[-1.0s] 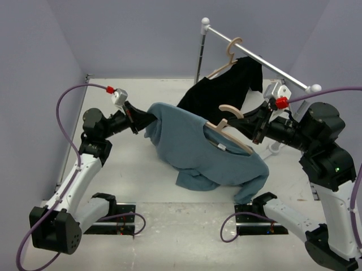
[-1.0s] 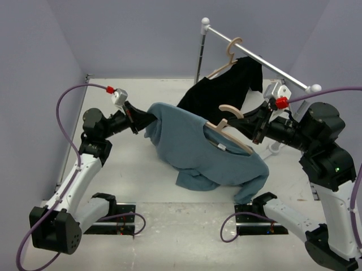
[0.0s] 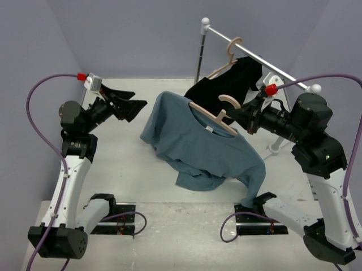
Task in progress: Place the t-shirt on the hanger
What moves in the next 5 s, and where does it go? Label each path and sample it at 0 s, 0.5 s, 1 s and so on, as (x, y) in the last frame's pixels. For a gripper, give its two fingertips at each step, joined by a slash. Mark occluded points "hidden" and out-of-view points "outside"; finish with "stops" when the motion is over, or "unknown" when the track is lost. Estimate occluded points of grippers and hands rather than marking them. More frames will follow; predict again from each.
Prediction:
blue t-shirt: (201, 146) (199, 150) (198, 153) (198, 152) (203, 152) (228, 156) (243, 156) (226, 145) (224, 144) (226, 142) (229, 140)
beige hanger: (217, 121) (211, 125) (206, 127) (204, 125) (216, 127) (262, 128) (288, 118) (269, 96) (264, 92) stops
robot's left gripper: (135, 93)/(146, 101) (208, 103)/(205, 123) (216, 123)/(216, 123) (212, 120)/(212, 120) (217, 104)/(209, 122) (94, 56)/(117, 58) (113, 99)/(137, 100) (106, 117)/(131, 122) (115, 120)/(138, 127) (112, 122)/(136, 124) (94, 132)/(117, 126)
robot's right gripper: (228, 111)/(228, 110) (219, 114)/(219, 113) (216, 116)/(217, 115) (227, 143)/(233, 128) (222, 142)/(222, 141) (283, 158)/(284, 157) (268, 147)/(270, 147) (255, 103)/(257, 104) (256, 105)/(257, 106) (241, 101)/(261, 114) (265, 128)/(289, 135)

